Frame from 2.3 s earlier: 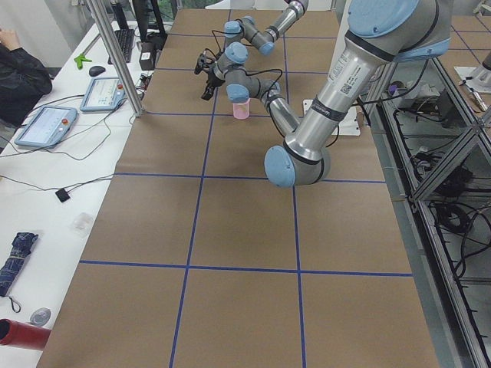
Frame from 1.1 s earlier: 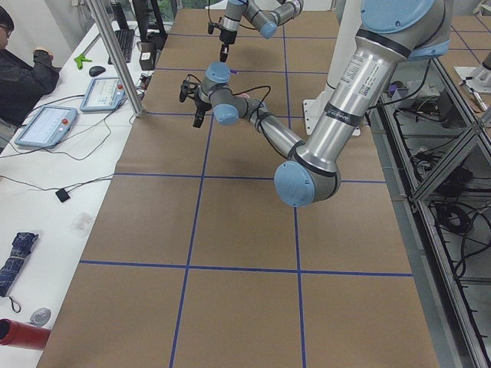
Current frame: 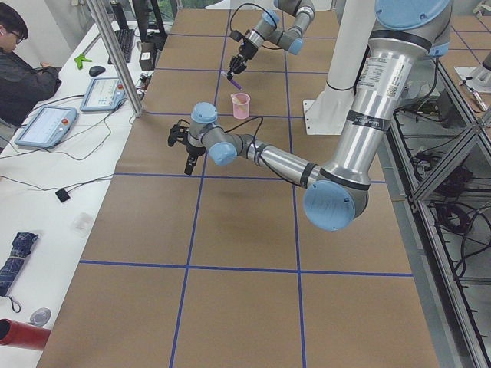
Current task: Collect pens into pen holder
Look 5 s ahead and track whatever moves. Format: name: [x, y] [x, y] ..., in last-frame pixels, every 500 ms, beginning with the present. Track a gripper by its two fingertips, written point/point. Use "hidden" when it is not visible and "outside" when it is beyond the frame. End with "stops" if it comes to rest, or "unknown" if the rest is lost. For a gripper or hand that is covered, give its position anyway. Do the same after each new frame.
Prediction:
purple pen: [232, 80] [234, 85] [236, 90] [238, 95] [239, 101] stops
robot's left gripper: [189, 174]/[195, 157] [189, 179]/[195, 162] [189, 182]/[195, 165] [188, 182]/[194, 165] [179, 188]/[187, 171] [161, 211]/[174, 193] [165, 243]/[180, 221] [182, 271]/[196, 248] [195, 282]/[208, 257] [198, 269]/[209, 243] [201, 273]/[212, 248]
robot's right gripper: [227, 80]/[226, 79] [232, 86]/[231, 85] [232, 90]/[231, 88] [234, 91]/[230, 86] [235, 84]/[229, 77] [226, 61]/[223, 54] [227, 37]/[223, 29] [230, 25]/[229, 17] [235, 14]/[234, 8] [239, 8]/[239, 2] [240, 5]/outside

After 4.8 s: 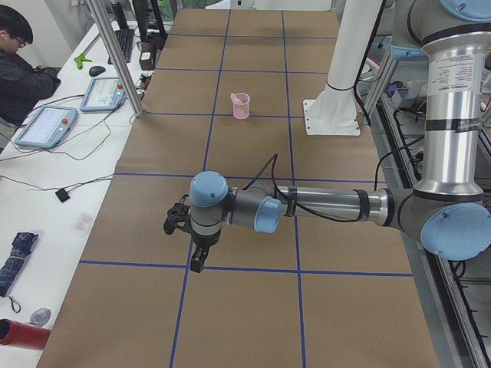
robot's left gripper: [199, 269]/[210, 243] [210, 281]/[220, 255] [211, 274]/[221, 248] [213, 269]/[222, 243] [213, 266]/[222, 239] [213, 265]/[221, 238] [217, 266]/[224, 239] stops

